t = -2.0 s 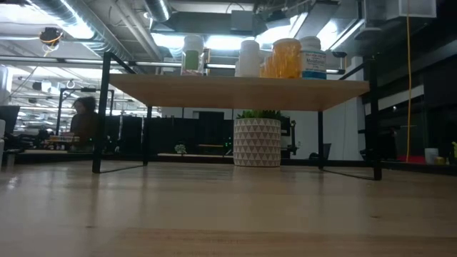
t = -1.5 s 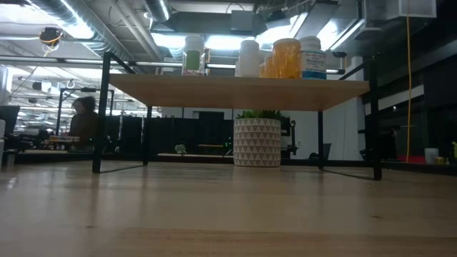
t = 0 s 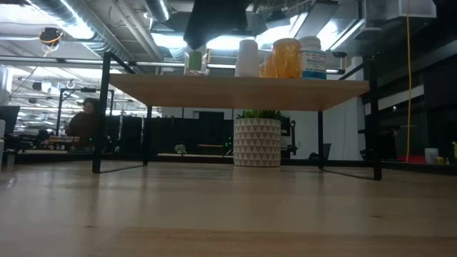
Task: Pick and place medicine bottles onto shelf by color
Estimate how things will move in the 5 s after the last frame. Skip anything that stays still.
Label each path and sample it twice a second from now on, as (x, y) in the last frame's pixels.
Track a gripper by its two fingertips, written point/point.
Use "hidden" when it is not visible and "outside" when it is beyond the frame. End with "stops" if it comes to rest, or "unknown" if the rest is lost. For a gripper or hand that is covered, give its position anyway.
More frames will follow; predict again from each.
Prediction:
clear bottle with green label: (196, 59) (200, 69) (204, 75) (205, 77) stops
wide white medicine bottle: (262, 69) (262, 69) (262, 69) (262, 69) (262, 69) (262, 69) (262, 69) (262, 69) (255, 69) (243, 71) (240, 71)
robot's right gripper: (186, 46)/(191, 51) (191, 62)/(196, 64) (196, 71)/(201, 73) (209, 25)/(213, 30) (259, 8)/(261, 11) (268, 2)/(269, 5) (264, 15)/(264, 20) (259, 35)/(259, 38) (262, 62)/(262, 63) (251, 61)/(251, 62) (248, 46)/(248, 47)

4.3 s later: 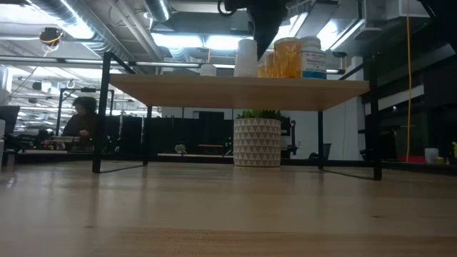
robot's right gripper: (255, 62)/(255, 63) (250, 50)/(250, 52) (251, 54)/(251, 55) (251, 55)/(251, 56) (251, 57)/(252, 58) (250, 67)/(251, 67) (249, 65)/(250, 65) outside (256, 35)/(256, 37) (249, 64)/(250, 65) (246, 55)/(247, 57)

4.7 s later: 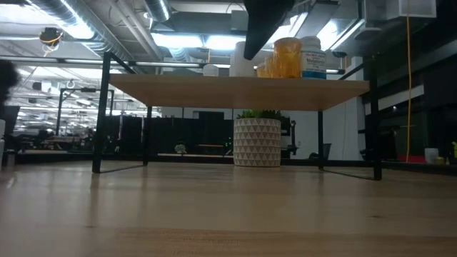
small white medicine bottle: (1, 144) (1, 144) (1, 144) (1, 144) (1, 144) (1, 144) (1, 144) (1, 144) (2, 107) hidden (205, 56)
robot's left gripper: outside outside outside outside outside outside (1, 131)/outside (9, 151)/outside (1, 108)/outside outside (200, 47)/(202, 40)
robot's right gripper: (246, 62)/(246, 62) (272, 5)/(271, 10) outside outside (426, 12)/(418, 19) (407, 7)/(400, 13) (404, 8)/(398, 14) (404, 8)/(397, 14) (395, 11)/(389, 17) (387, 27)/(382, 31) (389, 26)/(384, 31)

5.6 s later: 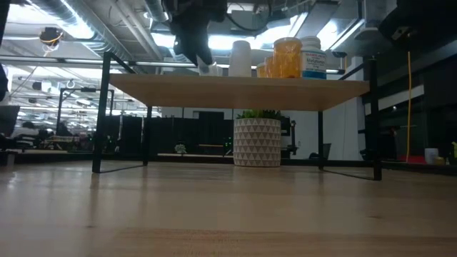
robot's left gripper: (206, 72)/(208, 67) (208, 72)/(212, 65) (195, 25)/(198, 12) outside outside outside outside outside outside outside (112, 24)/(101, 14)

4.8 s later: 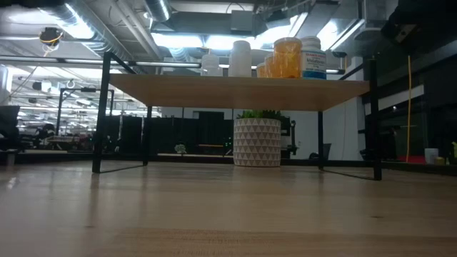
translucent bottle with white cap: hidden (204, 36) (206, 42) (209, 52) (211, 59) stops
robot's left gripper: outside (195, 32)/(196, 25) (207, 49)/(209, 42) (212, 62)/(214, 57) (211, 63)/(213, 56) (208, 53)/(212, 44) (201, 46)/(205, 43) (234, 62)/(240, 58) (223, 77)/(228, 75) (218, 78)/(223, 75) (222, 63)/(227, 59)

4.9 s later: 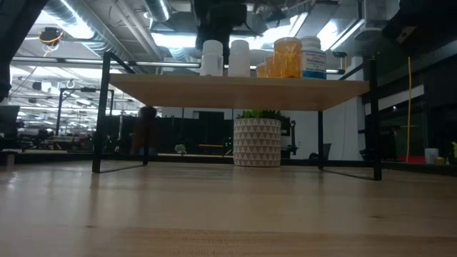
robot's left gripper: (221, 72)/(226, 68) (208, 25)/(211, 17) outside outside outside (116, 28)/(95, 11) (118, 62)/(99, 49) (111, 69)/(90, 57) (94, 18)/(65, 1) (100, 18)/(77, 6) (104, 40)/(82, 27)
robot's right gripper: (395, 26)/(390, 32) (395, 25)/(390, 32) outside outside outside outside outside outside outside outside outside

